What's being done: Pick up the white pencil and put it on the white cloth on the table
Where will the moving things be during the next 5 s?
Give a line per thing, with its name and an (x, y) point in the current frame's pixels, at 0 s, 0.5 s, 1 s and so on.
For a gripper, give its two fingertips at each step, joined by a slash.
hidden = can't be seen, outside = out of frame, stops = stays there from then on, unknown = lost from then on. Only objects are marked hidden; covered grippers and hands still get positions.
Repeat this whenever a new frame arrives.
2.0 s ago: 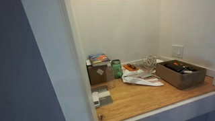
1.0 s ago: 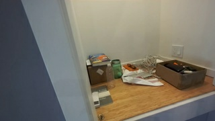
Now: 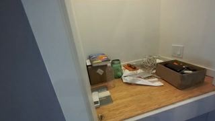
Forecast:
gripper: outside outside outside (197, 32)/(183, 36) (192, 41)/(174, 46) (189, 42)/(172, 48) (188, 44)/(172, 49) (183, 50)/(169, 53) (177, 52)/(165, 54) (183, 53)/(170, 55) (189, 56)/(175, 58)

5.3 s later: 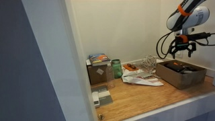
white pencil with orange cap: (179, 66) (179, 66) (179, 66) (180, 66) (181, 66) (181, 64) (181, 63) (170, 58) (158, 54) (155, 55) (147, 57)
gripper: (189, 57)/(175, 59) (191, 61)/(176, 62) (190, 62)/(176, 62) (189, 64)/(179, 64) (186, 65)/(180, 65) (184, 66)/(181, 66) (183, 63)/(180, 63) (175, 55)/(172, 55) (159, 53)/(156, 53) (156, 54)/(153, 54) (150, 56)/(147, 56)

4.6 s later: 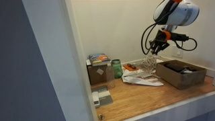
white pencil with orange cap: (155, 55) (145, 58) (136, 62) (130, 66) (129, 68) (129, 70) (129, 72) (130, 74) stops
gripper: (156, 54)/(153, 54) (146, 57)/(144, 57) (136, 63)/(134, 63) (130, 67)/(128, 67) (131, 67)/(129, 67) (130, 70)/(128, 70) (130, 72)/(128, 72) (131, 74)/(129, 74) (134, 65)/(127, 66) (144, 60)/(135, 60) (149, 55)/(139, 56)

